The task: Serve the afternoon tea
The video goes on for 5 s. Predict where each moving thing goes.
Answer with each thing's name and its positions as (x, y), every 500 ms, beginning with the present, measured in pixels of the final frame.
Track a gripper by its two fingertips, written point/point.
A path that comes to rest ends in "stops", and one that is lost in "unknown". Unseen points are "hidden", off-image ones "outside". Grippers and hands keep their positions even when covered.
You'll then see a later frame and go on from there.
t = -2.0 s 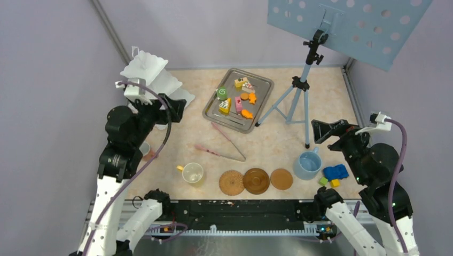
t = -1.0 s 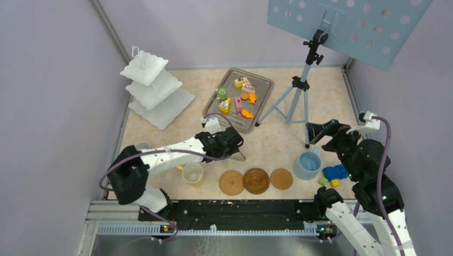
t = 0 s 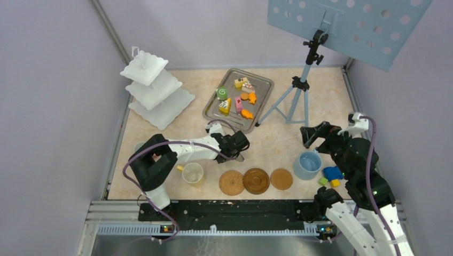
pink-tipped tongs: (222, 145) (217, 147) (217, 148) (217, 148) (217, 146) (219, 144) (222, 136) (227, 134) stops
robot's left gripper: (221, 156)/(226, 154) (207, 153)/(207, 153) (213, 139)/(213, 139) (194, 145)/(212, 143) (204, 149)/(205, 149) (207, 142)/(207, 142) (210, 135)/(210, 135) (217, 130)/(217, 130) (207, 130)/(224, 130) (212, 139)/(229, 143) (217, 140)/(234, 146)
robot's right gripper: (302, 127)/(323, 131) (301, 127)/(321, 131) (299, 127)/(319, 131) (297, 129)/(317, 132) (295, 130)/(315, 133) stops

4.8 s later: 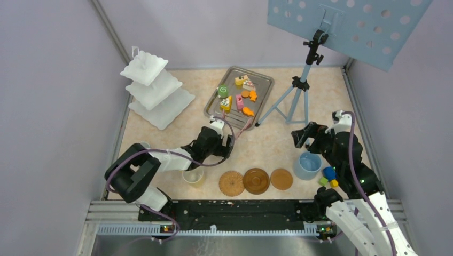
pink-tipped tongs: (229, 134) (229, 134) (227, 127) (224, 121) (222, 114) (222, 109) (221, 104) (221, 103) (220, 104) (220, 104) (218, 107)
robot's left gripper: (215, 142)/(231, 148) (219, 139)/(235, 145) (219, 138)/(232, 143) (218, 133)/(229, 137) (217, 117)/(228, 120) (212, 112)/(222, 115) (211, 107)/(221, 111) (210, 107)/(220, 111) (212, 107)/(222, 110) (213, 111)/(223, 114) (213, 114)/(222, 117)

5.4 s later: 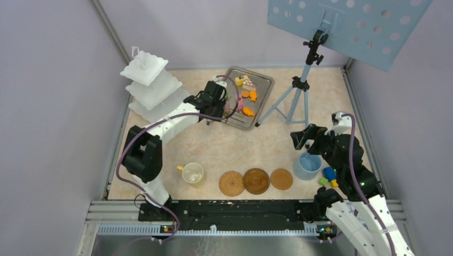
pink-tipped tongs: (217, 109) (208, 108) (201, 106) (196, 105) (191, 105) (186, 105) (185, 105) (193, 106) (206, 106) (224, 103) (223, 101)
yellow cake slice: (224, 103) (218, 100) hidden hidden (184, 95) (175, 97) stops
robot's left gripper: (210, 115)/(219, 117) (198, 113)/(207, 114) (190, 111)/(199, 113) (186, 104)/(195, 106) (183, 107)/(190, 111) (178, 105)/(184, 110) (177, 105)/(185, 111) (183, 107)/(192, 113) (195, 107)/(204, 112) (216, 105)/(227, 108) (218, 104)/(229, 103)

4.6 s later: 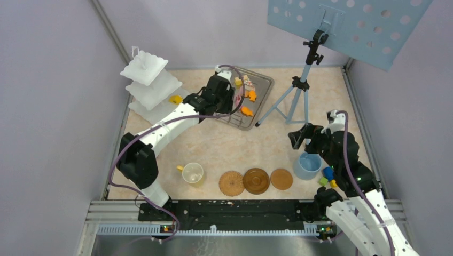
pink-tipped tongs: (228, 103) (222, 101) (218, 100) (220, 99) (222, 98) (220, 94) (203, 88) (186, 91) (169, 97) (164, 98) (164, 98)
green swiss roll: hidden hidden (222, 92) (222, 92) hidden hidden (202, 70) (196, 72) hidden hidden hidden
robot's left gripper: (220, 105)/(231, 107) (218, 104)/(228, 103) (213, 106)/(223, 104) (213, 106)/(224, 104) (215, 104)/(224, 103) (214, 102)/(222, 101) (197, 91)/(207, 91) (176, 98)/(187, 98) (162, 97)/(172, 95) (164, 99)/(173, 98) (160, 95)/(174, 93)

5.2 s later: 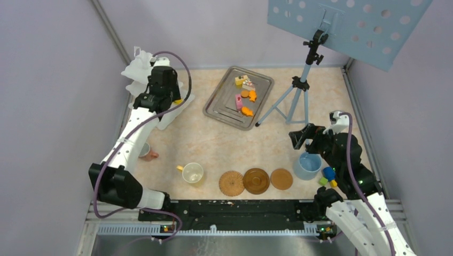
pink-tipped tongs: (163, 98) (213, 98) (229, 110) (233, 113) (235, 111) (234, 111) (231, 110) stops
robot's left gripper: (162, 94)/(174, 92) (205, 101)/(216, 102) (223, 119)/(235, 119) (226, 120)/(237, 120) (228, 117)/(239, 117) (227, 116)/(236, 116) (221, 113)/(230, 114) (221, 114)/(232, 114) (221, 116)/(233, 116) (221, 115)/(231, 116) (219, 113)/(227, 114)

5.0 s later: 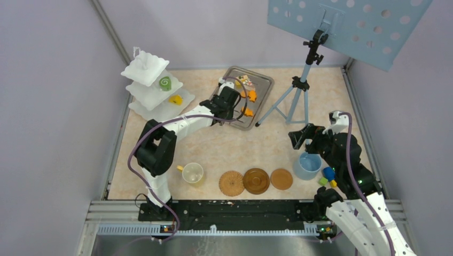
pink-tipped tongs: (229, 110) (220, 108) (200, 113) (185, 118) (175, 122) (176, 122) (178, 122) (206, 114) (234, 95) (241, 102) (246, 101)
pink cake slice: hidden hidden (195, 102) (171, 109) (159, 115) (159, 116) (161, 117) (161, 117) (161, 117) hidden (161, 117)
robot's left gripper: (219, 114)/(228, 114) (213, 111)/(222, 112) (191, 119)/(199, 121) (172, 124)/(180, 126) (166, 127)/(172, 130) (166, 127)/(174, 130) (171, 126)/(180, 131) (198, 117)/(208, 120) (226, 102)/(236, 101) (236, 104)/(245, 100) (243, 99)/(253, 95)

